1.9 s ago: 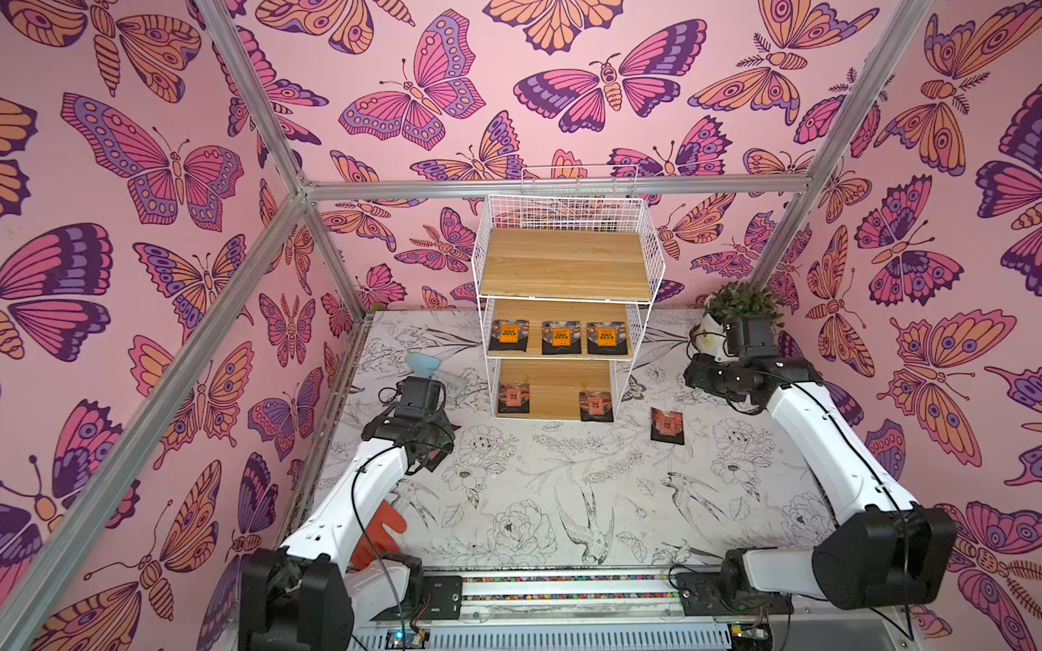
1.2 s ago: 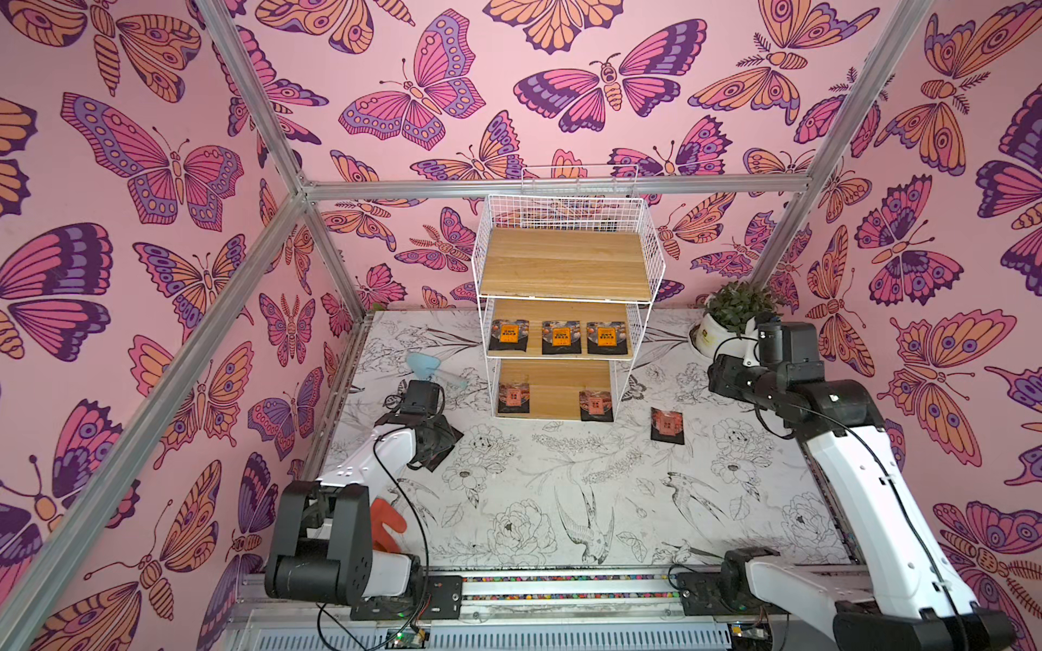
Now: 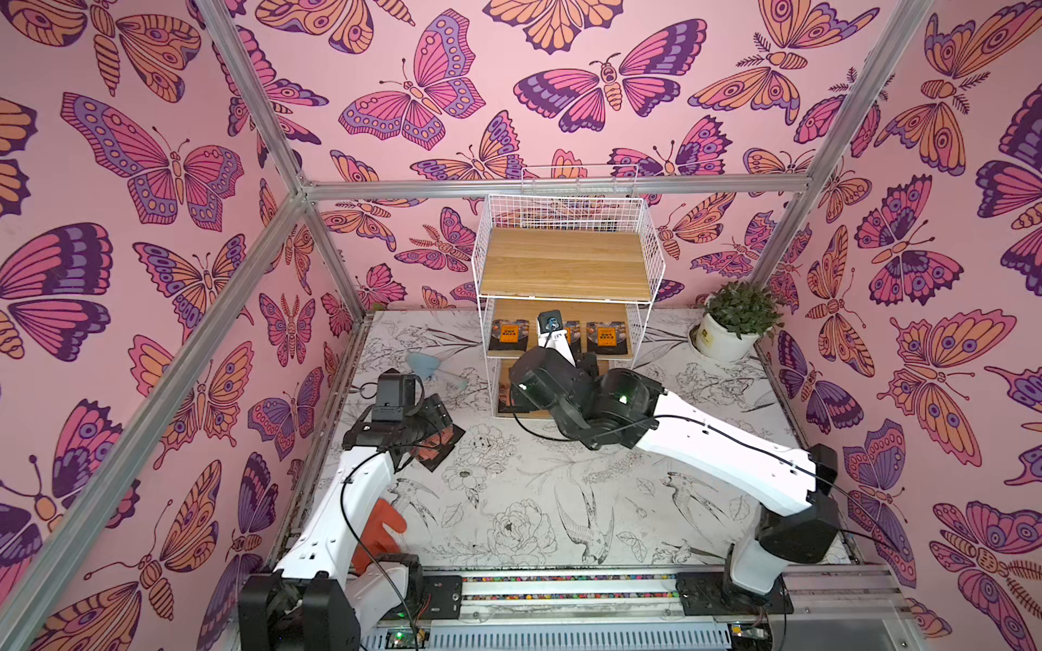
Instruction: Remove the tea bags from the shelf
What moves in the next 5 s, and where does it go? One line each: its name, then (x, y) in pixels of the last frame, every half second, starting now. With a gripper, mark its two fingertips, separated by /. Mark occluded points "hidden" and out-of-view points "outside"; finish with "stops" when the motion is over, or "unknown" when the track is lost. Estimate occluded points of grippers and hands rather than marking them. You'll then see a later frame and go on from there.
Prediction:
robot's right gripper: (519, 369)/(570, 359) (502, 352)/(550, 349) (492, 349)/(539, 347) (495, 348)/(537, 347) (493, 349)/(531, 348) (489, 350)/(526, 348) (488, 347)/(525, 345) stops

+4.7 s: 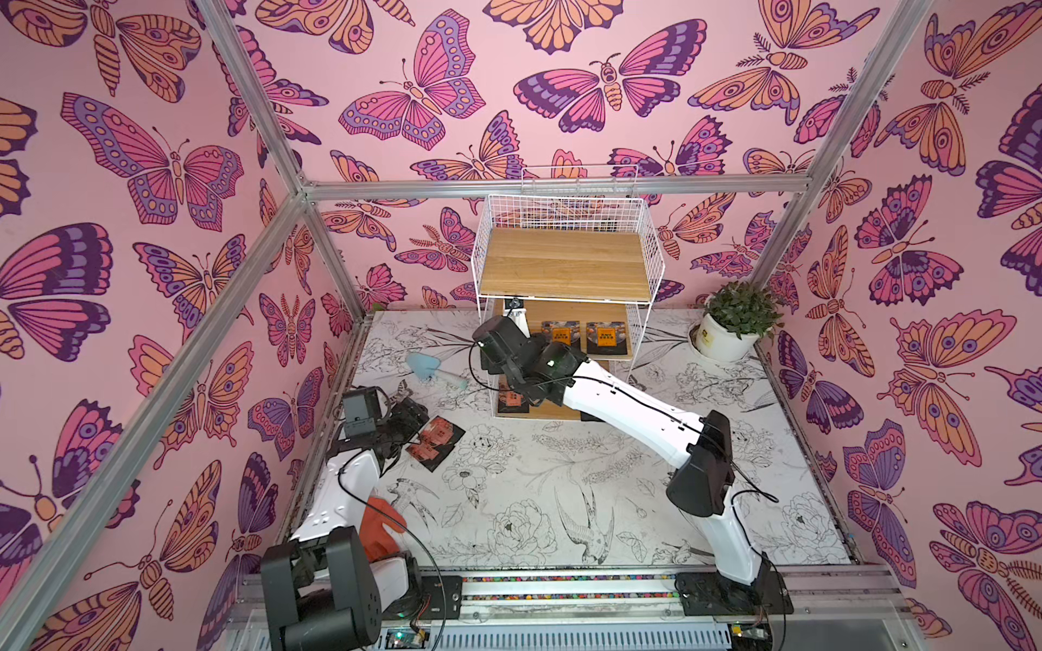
black tea bag with orange label: hidden hidden hidden hidden hidden (523, 347) (557, 364) (584, 378) hidden hidden hidden
robot's left gripper: (406, 431)/(425, 409) (406, 431)/(426, 409) (405, 431)/(425, 409) (405, 429)/(424, 408) (404, 429)/(424, 408) (404, 429)/(424, 407) (404, 426)/(424, 405) (417, 425)/(438, 406) (431, 419)/(454, 403) (440, 420)/(466, 406) (447, 412)/(476, 401)
robot's right gripper: (489, 343)/(526, 340) (488, 343)/(523, 339) (492, 344)/(521, 340) (502, 342)/(503, 342) (512, 351)/(513, 351) (519, 358)/(520, 357) (533, 374)/(535, 373) (613, 401)/(614, 401) (691, 433)/(692, 433) (688, 431)/(690, 432) (677, 435)/(701, 443)

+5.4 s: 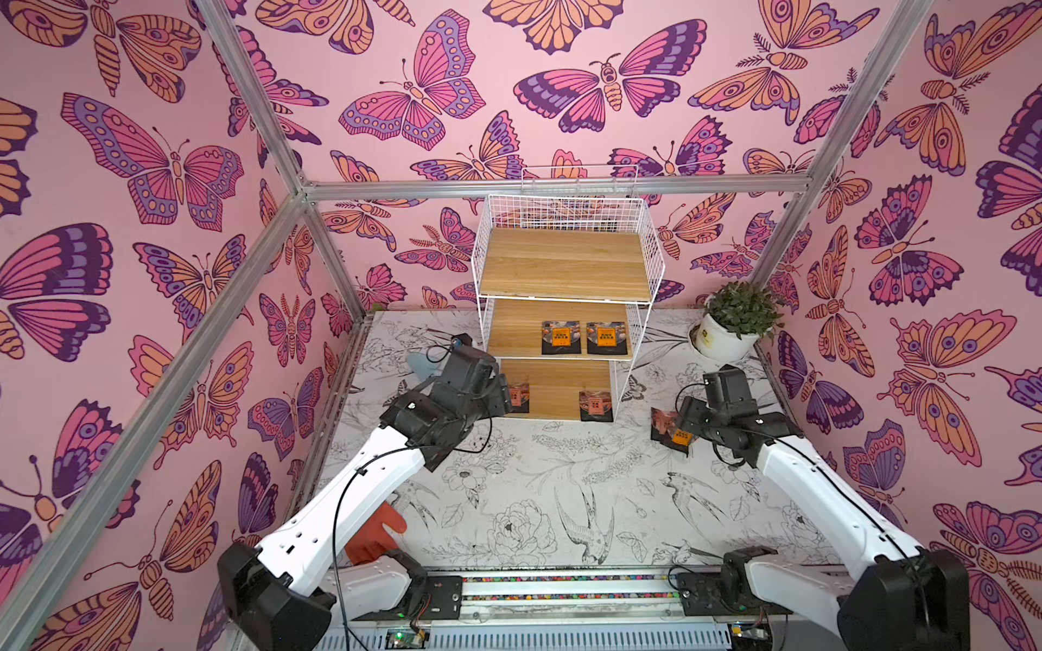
robot's left gripper: (475, 394)/(507, 388) (520, 361)/(554, 361) (551, 345)/(586, 350) (553, 344)/(590, 347) (551, 357)/(588, 360) (550, 351)/(588, 353) stops
robot's right gripper: (681, 413)/(714, 424) (680, 403)/(717, 416) (686, 395)/(724, 412) stops

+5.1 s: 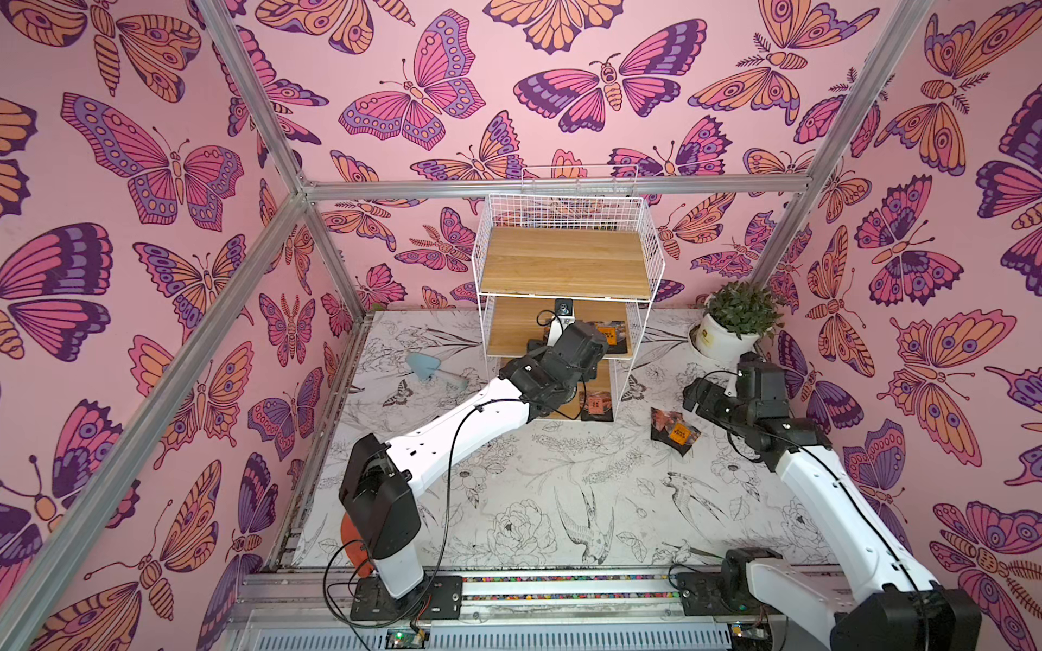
black tea bag with orange label: (560, 337) (560, 336) (558, 334) (555, 332) hidden hidden hidden hidden hidden (428, 464) (428, 464)
robot's left gripper: (546, 345)/(586, 347) (545, 346)/(582, 348) (551, 346)/(575, 348) (558, 346)/(566, 347) (560, 349)/(560, 349) (547, 363)/(547, 363) (481, 427)/(481, 427) (444, 437)/(444, 437) (436, 445)/(457, 437) (439, 426)/(463, 416) (430, 421)/(459, 408)
robot's right gripper: (685, 390)/(721, 408) (684, 390)/(721, 408) (684, 390)/(721, 408) (684, 390)/(721, 408) (686, 390)/(722, 408) (689, 390)/(725, 408) (688, 390)/(724, 408) (683, 392)/(718, 410) (683, 393)/(718, 410) (659, 400)/(701, 407) (588, 384)/(639, 381)

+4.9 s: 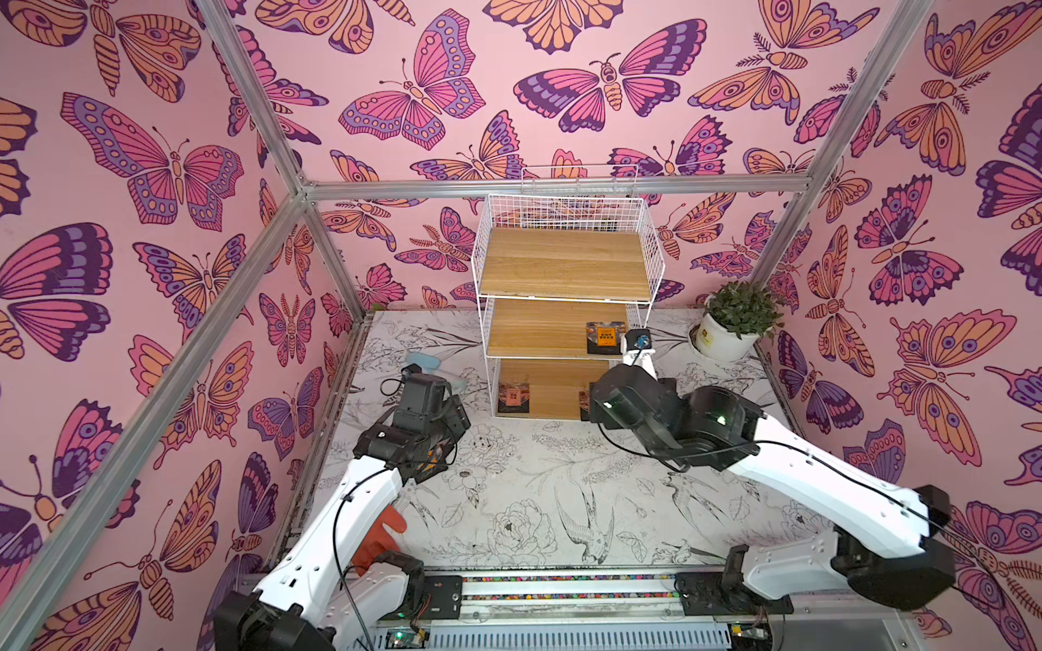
robot's right gripper: (594, 389)/(644, 385) (578, 358)/(626, 356) (576, 345)/(624, 344) (576, 340)/(623, 342) (583, 337)/(629, 341) (582, 337)/(626, 342) (581, 353)/(624, 355) (576, 351)/(618, 352) (577, 337)/(620, 341) (584, 337)/(627, 342) (587, 336)/(628, 343)

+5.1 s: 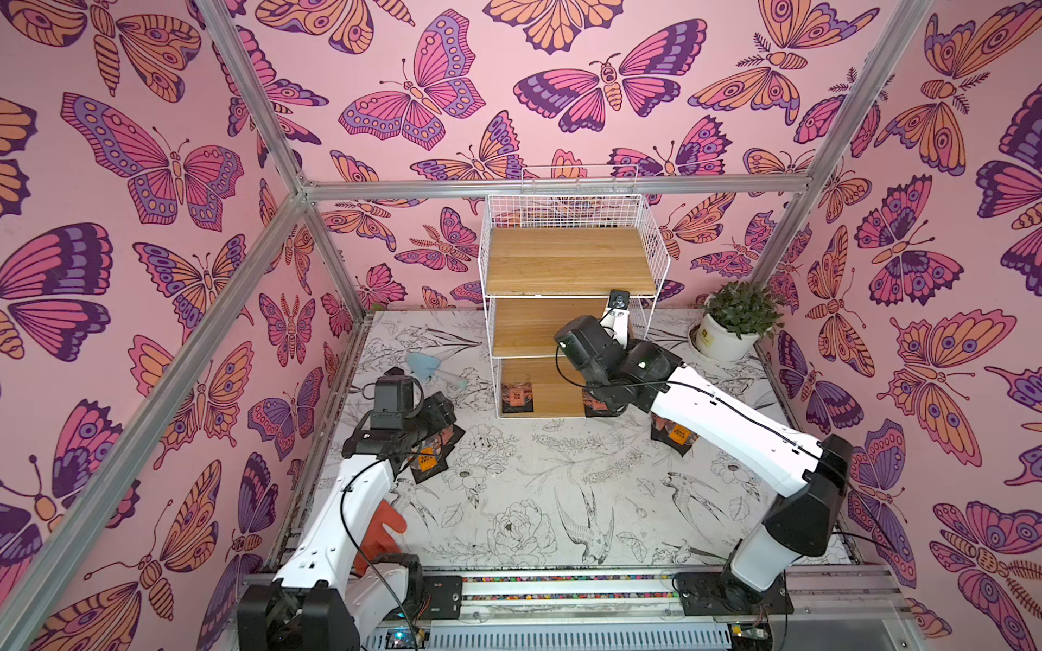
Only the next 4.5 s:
robot's right gripper: (588, 336)/(628, 343) (590, 345)/(627, 351) (590, 345)/(626, 350) (589, 345)/(624, 350) (586, 346)/(620, 350) (586, 344)/(621, 347) (588, 344)/(623, 347) (591, 343)/(622, 346) (599, 343)/(616, 346) (605, 344)/(606, 344)

